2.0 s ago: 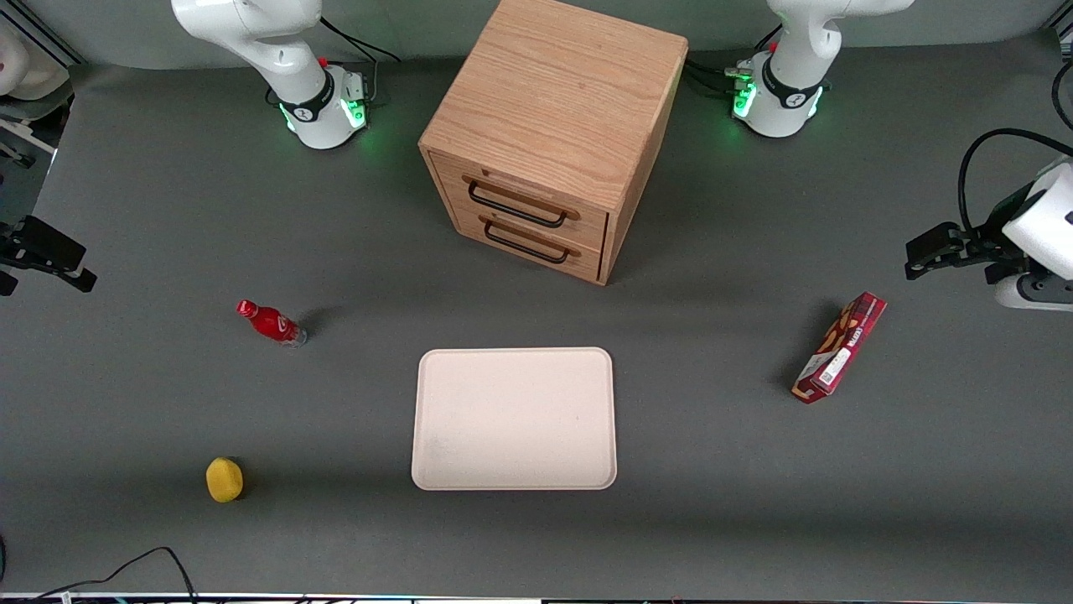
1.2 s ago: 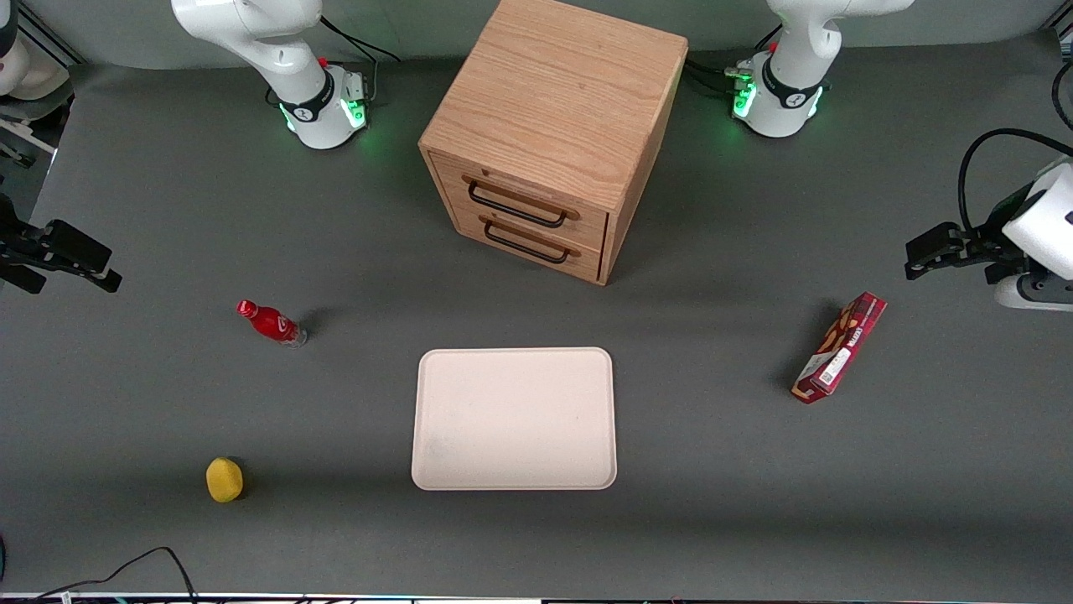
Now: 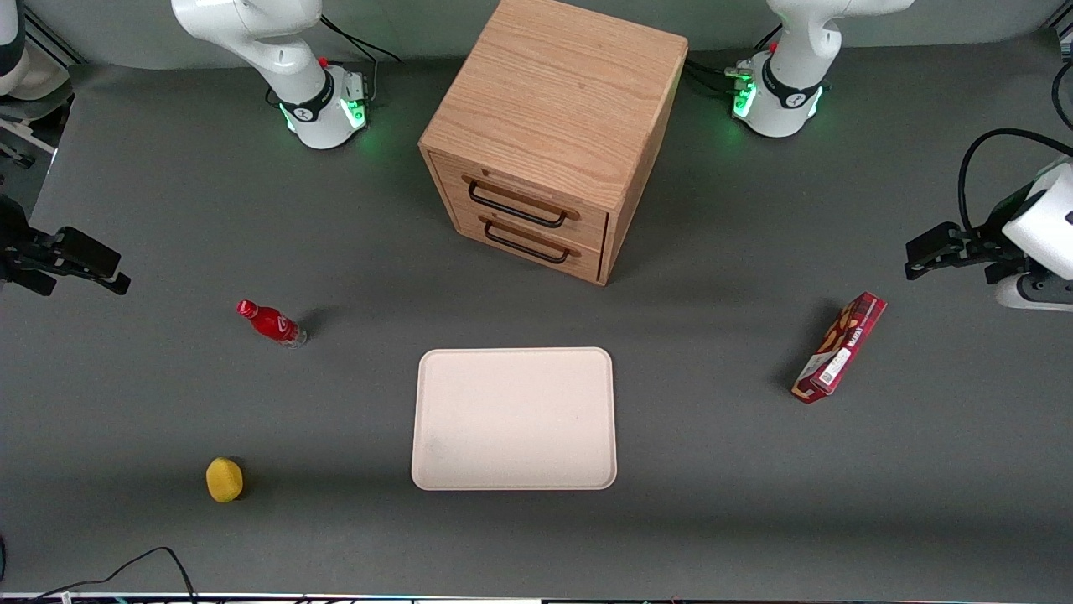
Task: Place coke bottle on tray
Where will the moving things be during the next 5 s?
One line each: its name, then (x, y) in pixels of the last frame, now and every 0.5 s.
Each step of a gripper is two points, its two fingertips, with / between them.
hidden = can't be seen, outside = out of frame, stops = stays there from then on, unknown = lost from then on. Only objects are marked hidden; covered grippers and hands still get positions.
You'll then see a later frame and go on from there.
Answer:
red coke bottle: (273, 324) (273, 324) (273, 324) (273, 324) (273, 324) (273, 324) (273, 324) (273, 324) (275, 325) (286, 333) (328, 355)
gripper: (57, 290)/(126, 289) (61, 286)/(129, 285) (99, 286)/(163, 286) (158, 297)/(217, 299) (203, 309)/(256, 309) (229, 305)/(277, 304) (217, 309)/(258, 306) (229, 314)/(266, 311) (243, 316)/(259, 314) (253, 320)/(269, 319) (287, 349)/(305, 347)

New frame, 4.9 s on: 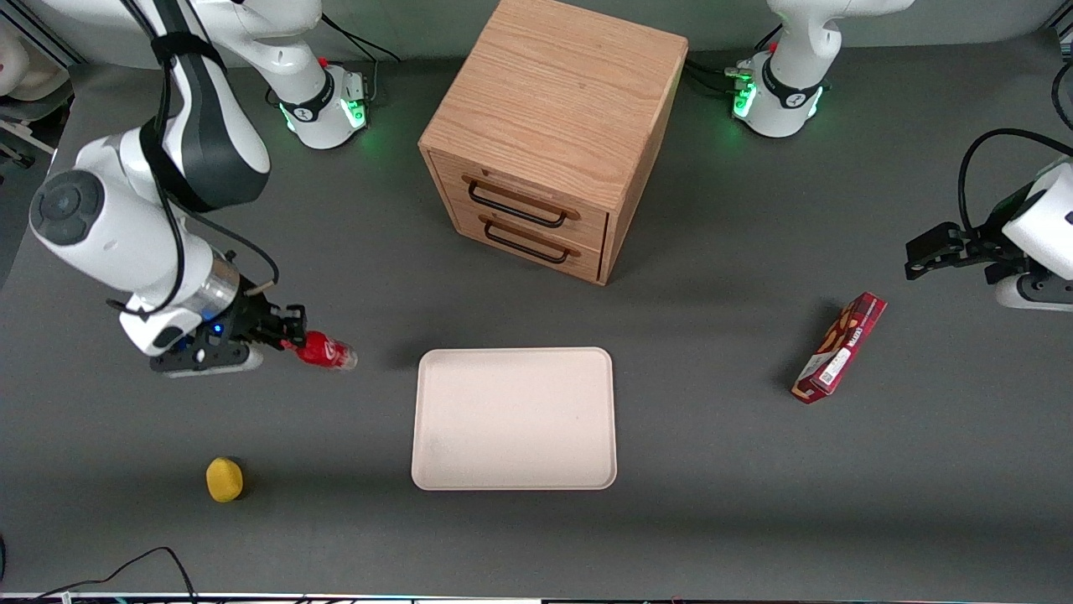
red coke bottle: (322, 351) (379, 393) (408, 427) (426, 442) stops
gripper: (284, 343)/(302, 341) (355, 386)/(373, 386) (382, 424)/(400, 424) (402, 436)/(420, 436) (404, 441)/(422, 441) (390, 442)/(432, 443) (358, 435)/(414, 439) (299, 413)/(359, 419) (153, 391)/(223, 393) (20, 320)/(94, 319) outside/(64, 253)

